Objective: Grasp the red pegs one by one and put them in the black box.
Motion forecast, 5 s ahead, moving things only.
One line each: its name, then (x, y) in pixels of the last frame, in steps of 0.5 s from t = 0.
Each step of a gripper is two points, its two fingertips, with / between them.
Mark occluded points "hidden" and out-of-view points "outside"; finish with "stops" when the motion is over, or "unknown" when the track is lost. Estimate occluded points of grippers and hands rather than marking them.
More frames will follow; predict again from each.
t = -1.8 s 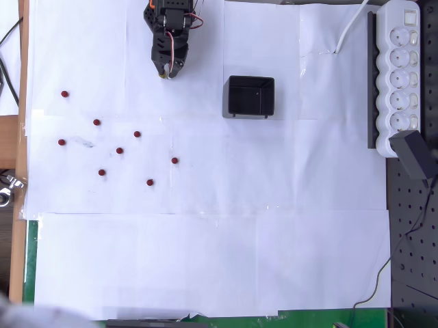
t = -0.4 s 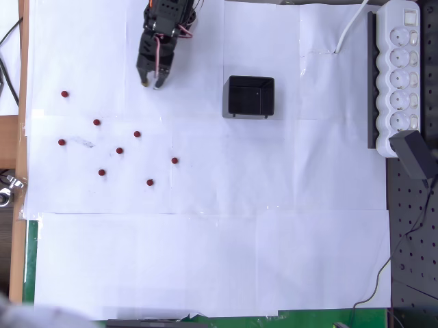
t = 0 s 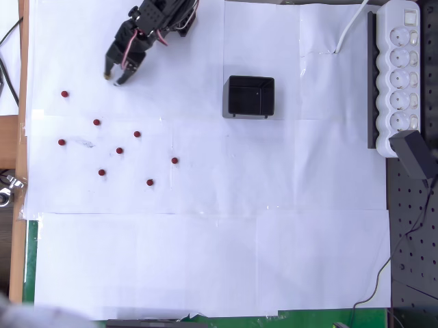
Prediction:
red peg: (64, 94) (64, 94) (64, 94) (64, 94) (64, 94) (64, 93) (64, 91) (97, 92) (179, 98) (245, 103) (250, 105)
black robot gripper: (107, 78)/(116, 85) (87, 81)/(94, 91) (77, 83)/(84, 94) (69, 85)/(76, 97) (63, 86)/(71, 100) (62, 87)/(67, 98) (62, 86)/(67, 95) (95, 89)/(101, 96) (174, 95)/(183, 100) (238, 100)/(251, 103) (243, 100)/(264, 105)

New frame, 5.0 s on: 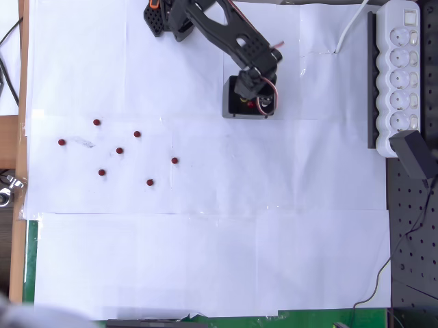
red peg: (137, 134) (137, 134) (137, 134) (137, 134) (137, 134) (137, 134) (137, 134) (136, 134) (145, 130) (174, 120) (212, 111)
black robot gripper: (243, 100)/(264, 105) (208, 106)/(227, 111) (173, 112)/(191, 118) (138, 118)/(155, 124) (134, 126)/(150, 132) (130, 133)/(146, 139) (130, 133)/(146, 139) (130, 133)/(143, 137) (139, 128)/(150, 131) (168, 117)/(180, 120) (206, 108)/(220, 112)

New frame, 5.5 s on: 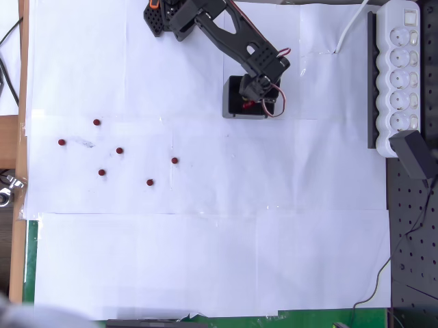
red peg: (251, 103) (242, 98) (233, 92) stops
black robot gripper: (244, 98)/(260, 103) (189, 100)/(207, 108) (134, 101)/(154, 112) (113, 106)/(132, 119) (103, 110)/(122, 125) (96, 114)/(115, 128) (92, 117)/(111, 131) (91, 118)/(107, 131) (90, 118)/(104, 129) (90, 118)/(99, 125) (99, 122)/(108, 128)

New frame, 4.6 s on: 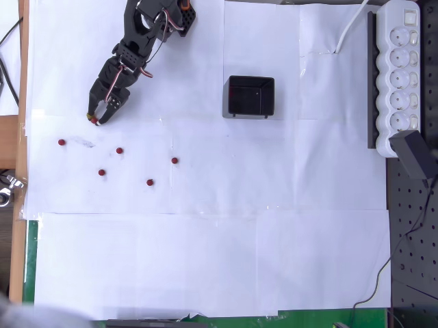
red peg: (94, 120) (105, 126) (200, 105) (255, 97) hidden hidden (257, 95) stops
black robot gripper: (90, 118)/(98, 124) (101, 124)/(110, 129) (194, 104)/(206, 106) (247, 96)/(262, 99) (240, 98)/(262, 103) (200, 118)/(222, 122) (172, 137)/(194, 138) (167, 147)/(188, 148) (166, 152)/(188, 153) (166, 154)/(188, 156) (166, 161)/(188, 161)

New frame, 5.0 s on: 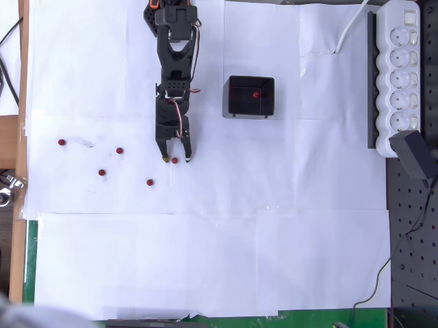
red peg: (257, 95) (257, 95) (257, 95) hidden hidden hidden (241, 103) stops
red peg: (174, 161) (174, 161) (172, 154) (197, 135) (229, 112) (245, 102) (240, 108) stops
black robot gripper: (166, 161)/(188, 161) (166, 161)/(180, 161) (166, 153)/(177, 154) (191, 133)/(202, 136) (223, 111)/(235, 114) (241, 98)/(259, 102) (186, 112)/(210, 117) (135, 127)/(157, 134) (121, 137)/(142, 146) (116, 145)/(138, 154) (115, 149)/(131, 156)

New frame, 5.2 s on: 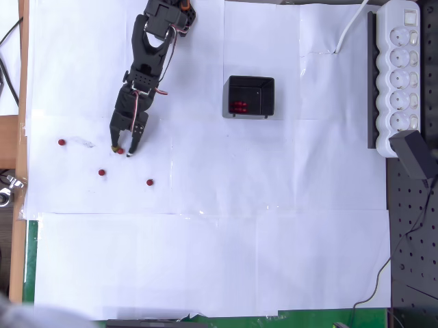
red peg: (120, 151) (118, 148) hidden (247, 94) (245, 95) (240, 97) (237, 99) stops
black robot gripper: (115, 150)/(128, 156) (114, 146)/(123, 150) (171, 111)/(182, 113) (230, 95)/(242, 97) (213, 96)/(227, 100) (167, 103)/(185, 108) (122, 109)/(142, 117) (86, 114)/(102, 128) (70, 128)/(85, 141) (60, 131)/(75, 145) (56, 135)/(70, 148)

